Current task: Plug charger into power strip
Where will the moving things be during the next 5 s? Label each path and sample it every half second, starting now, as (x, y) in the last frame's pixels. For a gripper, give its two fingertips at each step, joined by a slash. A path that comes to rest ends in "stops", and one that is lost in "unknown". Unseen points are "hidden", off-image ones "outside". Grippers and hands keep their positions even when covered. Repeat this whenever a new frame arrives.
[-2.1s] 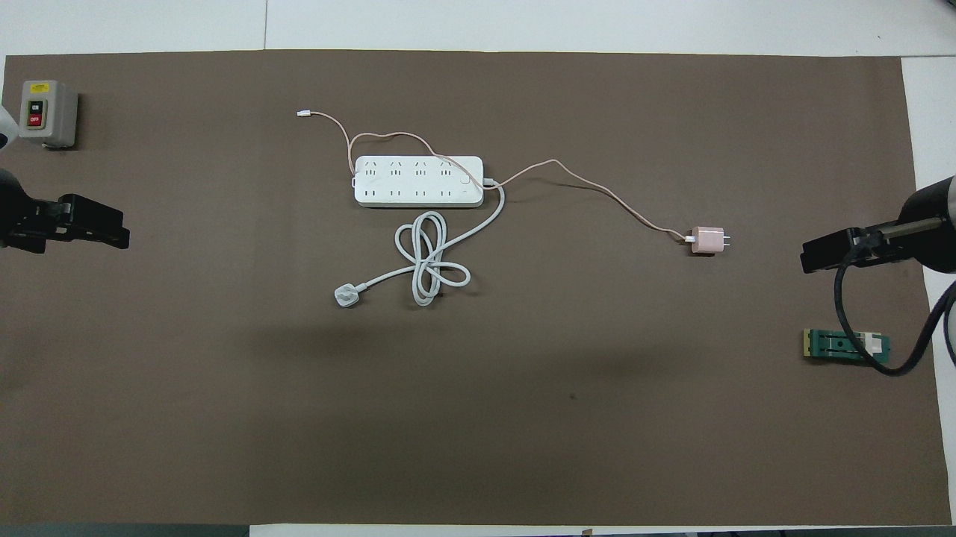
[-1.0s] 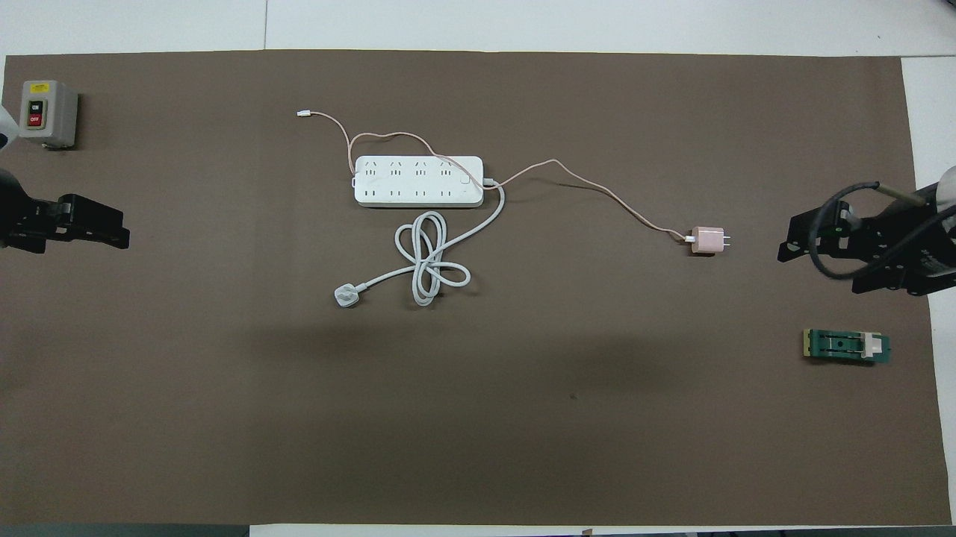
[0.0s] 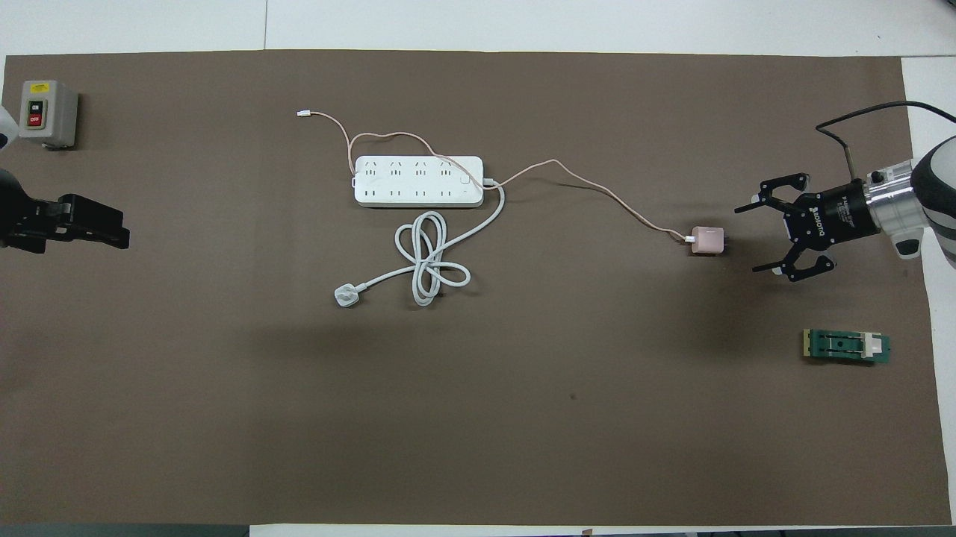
pink charger with cable: (707, 240) (707, 240) (707, 240) (707, 240) (707, 240) (708, 239) (709, 239) (705, 227) (635, 205) (521, 183) (435, 201)
robot's left gripper: (120, 239)/(40, 245) (120, 239)/(40, 245) (120, 239)/(41, 245) (120, 239)/(41, 244) (144, 230)/(79, 243) (163, 230)/(116, 253) (193, 236)/(156, 262) (225, 234)/(198, 262) (259, 243)/(243, 264) (290, 244)/(278, 257) (305, 218)/(306, 230)
robot's right gripper: (754, 266)/(737, 212) (722, 257)/(710, 206) (709, 259)/(697, 210) (705, 259)/(695, 213) (702, 256)/(695, 221) (706, 253)/(698, 204) (703, 254)/(698, 221) (703, 250)/(699, 223) (656, 200)/(651, 170) (532, 185)/(527, 150) (433, 227)/(424, 193)

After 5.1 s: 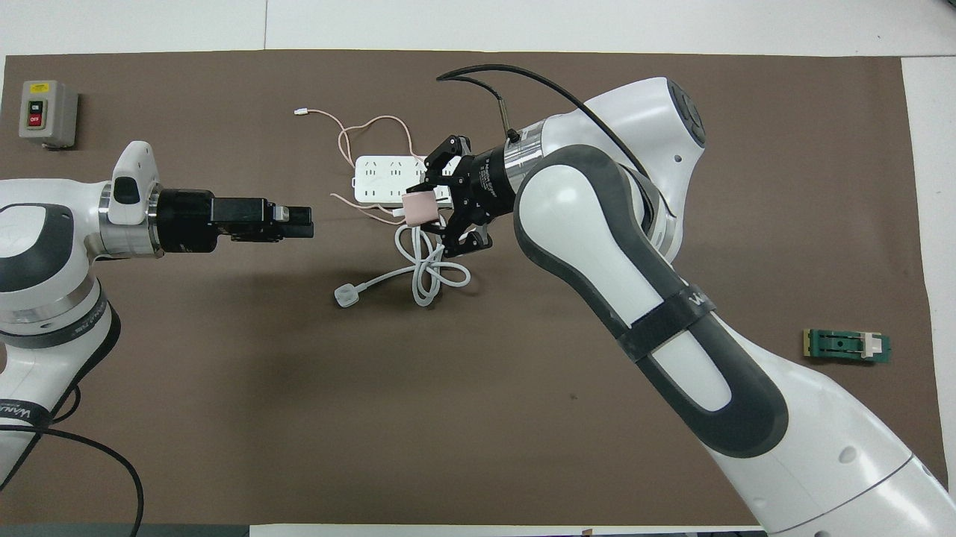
pink charger with cable: (420, 207) (395, 207) (390, 207) (388, 207) (388, 207) (388, 207) (388, 206) (382, 205) (328, 204) (265, 201) (243, 173)
robot's left gripper: (308, 215)/(310, 227) (339, 215)/(344, 227) (370, 220)/(373, 230) (376, 207)/(380, 219) (376, 202)/(382, 214) (382, 203)/(386, 213) (387, 206)/(389, 210) (382, 205)/(383, 209) (343, 206)/(341, 207) (256, 204)/(250, 200) (225, 187)/(214, 176)
robot's right gripper: (421, 228)/(413, 194) (390, 231)/(386, 195) (387, 229)/(383, 193) (387, 229)/(384, 193) (387, 229)/(384, 193) (387, 229)/(384, 193) (387, 227)/(384, 191) (395, 233)/(393, 174) (472, 177)/(474, 109) (632, 177)/(607, 106) (775, 183)/(710, 158)

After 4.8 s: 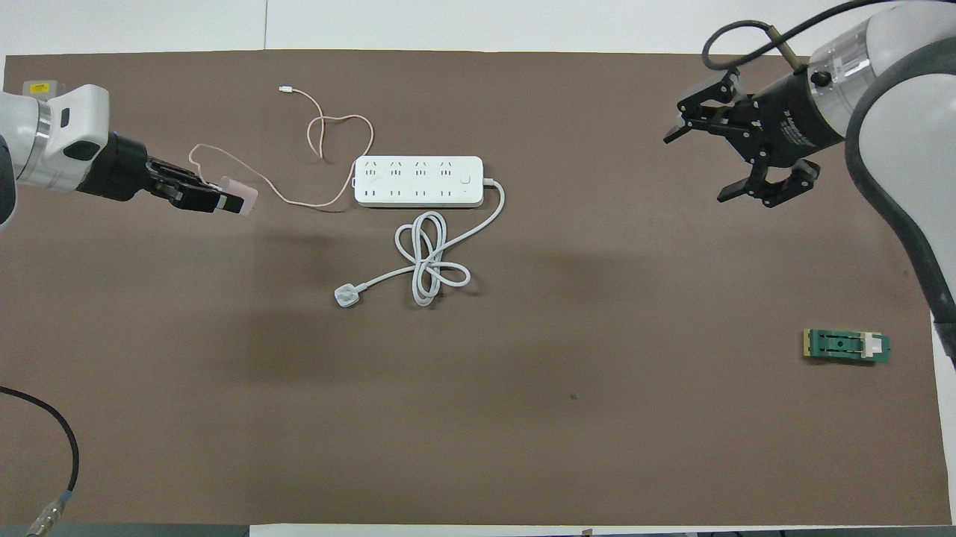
pink charger with cable: (237, 195) (249, 147) hidden hidden hidden hidden hidden hidden hidden hidden hidden
robot's left gripper: (236, 203)/(227, 196) (246, 159)/(234, 145) (325, 156)/(316, 140) (346, 173)/(340, 156) (355, 188)/(350, 172) (360, 194)/(355, 177) stops
robot's right gripper: (725, 192)/(675, 141) (814, 179)/(740, 173) (872, 221)/(790, 235) (896, 261)/(814, 273) stops

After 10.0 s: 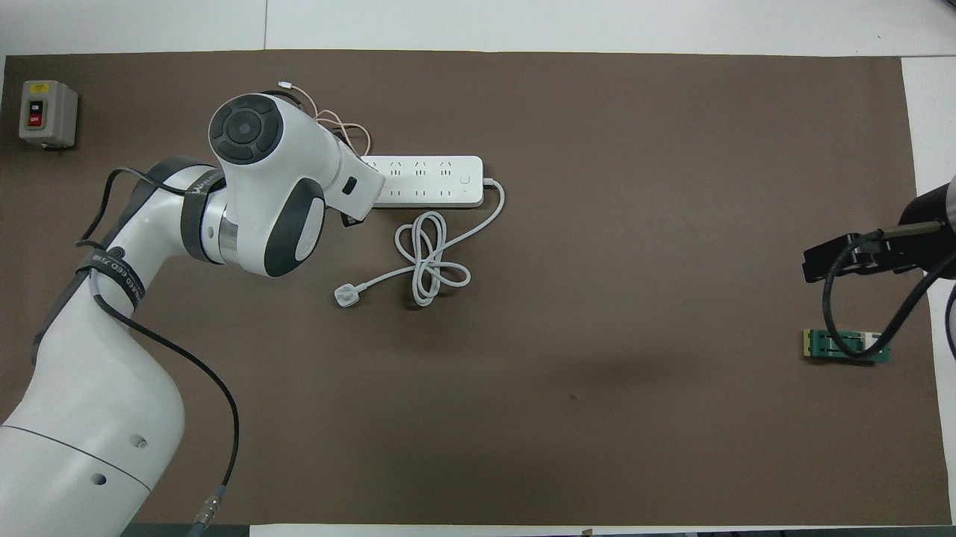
robot's left gripper: (364, 196)/(359, 180) (363, 196)/(359, 180) (363, 196)/(360, 180) (364, 197)/(362, 180) (363, 196)/(364, 180) (364, 197)/(364, 180) (376, 209)/(375, 171) (314, 187)/(309, 125) (173, 222)/(137, 156) (64, 237)/outside (59, 255)/outside

